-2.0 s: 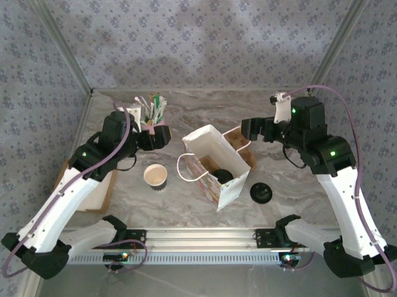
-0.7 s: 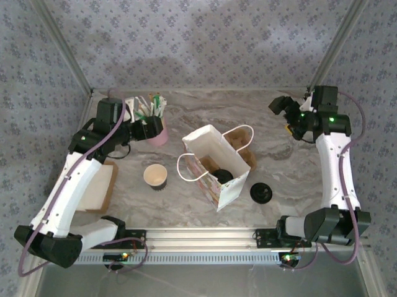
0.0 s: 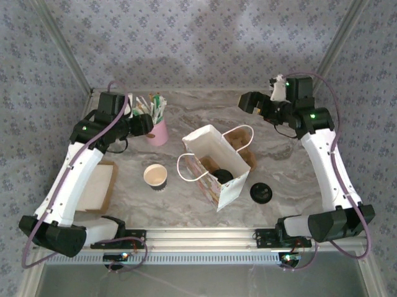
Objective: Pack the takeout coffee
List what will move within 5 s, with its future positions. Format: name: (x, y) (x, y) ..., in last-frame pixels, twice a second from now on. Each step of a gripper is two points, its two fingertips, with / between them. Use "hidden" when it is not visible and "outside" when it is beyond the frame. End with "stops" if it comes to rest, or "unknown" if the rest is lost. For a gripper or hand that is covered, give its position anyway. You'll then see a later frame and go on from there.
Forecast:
white paper-wrapped straw: (151, 116) (151, 116) (151, 116) (151, 116) (151, 115) (151, 115) (150, 114) (155, 107) (164, 103) (173, 99) (193, 117)
robot's left gripper: (136, 125)/(149, 122) (127, 124)/(140, 120) (140, 110)/(148, 108) (146, 101)/(154, 99) (150, 106)/(155, 105) (151, 106)/(152, 105) (150, 101)/(150, 101) (148, 90)/(148, 90) (145, 82)/(145, 82) (152, 84)/(152, 84) (180, 101)/(180, 101)
robot's right gripper: (240, 103)/(258, 111) (212, 97)/(227, 98) (198, 105)/(204, 105) (198, 111)/(204, 111) (202, 112)/(208, 112) (203, 111)/(209, 111) (205, 106)/(211, 107) (215, 104)/(222, 104) (225, 104)/(233, 103) (230, 108)/(238, 108) (237, 112)/(245, 111)

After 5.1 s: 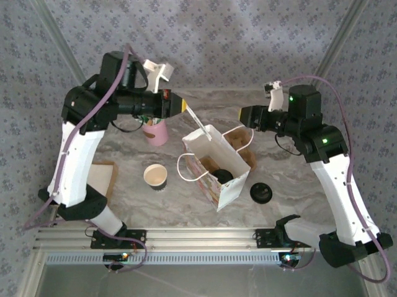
white paper-wrapped straw: (198, 122) (197, 144) hidden hidden hidden hidden (197, 150) stops
robot's left gripper: (184, 106)/(184, 106) (201, 127)/(201, 127) (208, 137)/(208, 137) (206, 150)/(206, 150) (206, 149)/(208, 150) (204, 138)/(218, 144) (191, 129)/(216, 139) (166, 135)/(191, 143) (144, 149)/(169, 153) (139, 148)/(164, 149) (146, 142)/(170, 141)
robot's right gripper: (239, 112)/(247, 112) (245, 117)/(253, 118) (245, 121)/(252, 122) (242, 124)/(249, 124) (240, 125)/(247, 125) (240, 127)/(247, 127) (247, 129)/(259, 129) (254, 135)/(271, 133) (255, 147)/(272, 144) (251, 145)/(268, 143) (246, 129)/(265, 128)

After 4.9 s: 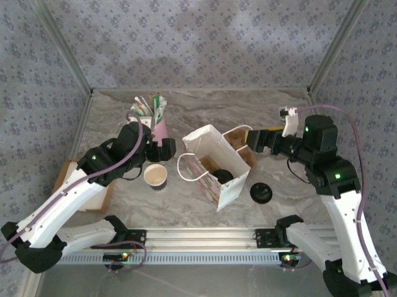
white paper napkin: (84, 186) (84, 186) (84, 186) (84, 186) (84, 186) (84, 186) (85, 186) (85, 185) (85, 184) (86, 182) (90, 171)
robot's left gripper: (146, 144)/(171, 143) (130, 138)/(153, 130) (96, 158)/(114, 139) (81, 181)/(91, 163) (83, 190)/(89, 175) (86, 186)/(91, 174) (87, 184)/(91, 175) (87, 181)/(90, 174) (87, 180)/(89, 176) (86, 176)/(87, 175) (83, 171)/(83, 171)
robot's right gripper: (246, 132)/(265, 131) (237, 112)/(255, 114) (194, 109)/(212, 107) (156, 131)/(175, 123) (153, 134)/(173, 125) (153, 137)/(173, 128) (152, 136)/(173, 128) (152, 137)/(172, 129) stops

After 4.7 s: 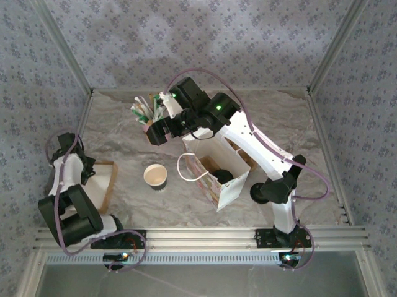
white paper napkin: (86, 181) (92, 166) (97, 150) (123, 133) (146, 123) (162, 126) (164, 131) (161, 136) (163, 139) (172, 141) (187, 141)
robot's left gripper: (85, 175)/(85, 175) (82, 167)/(82, 167) (92, 146)/(92, 146) (115, 128)/(115, 128) (137, 119)/(137, 119) (153, 123)/(153, 123) (156, 126)/(156, 126) (160, 125)/(160, 125) (162, 123)/(162, 123) (150, 120)/(164, 115) (121, 124)/(140, 119)
robot's right gripper: (151, 138)/(172, 129) (151, 139)/(171, 130) (151, 143)/(170, 131) (159, 138)/(174, 118) (165, 128)/(174, 106) (154, 136)/(157, 112) (157, 144)/(159, 120) (161, 140)/(163, 121) (161, 134)/(161, 133) (166, 137)/(167, 136) (186, 133)/(187, 132)

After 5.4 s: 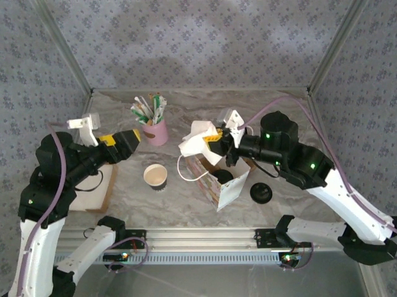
white paper napkin: (201, 142) (217, 150) (214, 152) (211, 148) (208, 151) (206, 154) (206, 157) (205, 158) stops
robot's left gripper: (119, 135)/(138, 131) (126, 152)/(144, 146) (136, 161)/(151, 154) (159, 160)/(176, 157) (166, 158)/(181, 156) (168, 158)/(182, 156) (169, 157)/(184, 155) (169, 156)/(184, 153) (168, 156)/(183, 154) (166, 156)/(181, 153) (160, 158)/(175, 156)
robot's right gripper: (204, 138)/(205, 137) (221, 147)/(221, 145) (217, 147)/(217, 146) (214, 141)/(215, 140) (212, 141)/(213, 140) (208, 147)/(209, 146) (205, 149)/(206, 149) (202, 152)/(203, 152) (199, 155)/(204, 154) (194, 151)/(206, 148) (195, 147)/(211, 143)

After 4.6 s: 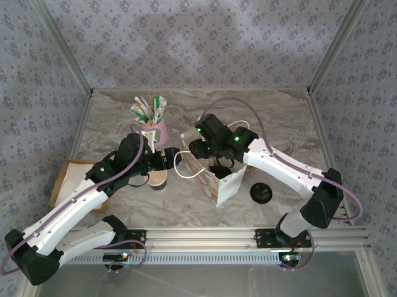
white paper napkin: (202, 158) (202, 158) (203, 157) (205, 156) (206, 155) (211, 153) (210, 152) (208, 152) stops
robot's left gripper: (166, 156)/(180, 154) (160, 159)/(175, 156) (158, 161)/(172, 158) (165, 162)/(177, 159) (175, 159)/(187, 156) (178, 150)/(190, 146) (176, 141)/(188, 136) (177, 134)/(188, 129) (173, 132)/(184, 127) (147, 134)/(164, 127) (107, 150)/(127, 142)
robot's right gripper: (194, 150)/(206, 148) (195, 146)/(212, 142) (207, 138)/(223, 132) (249, 134)/(265, 132) (263, 160)/(275, 163) (249, 173)/(258, 177) (238, 172)/(247, 175) (229, 172)/(238, 175) (231, 170)/(241, 173) (247, 154)/(263, 157) (264, 154)/(287, 155)

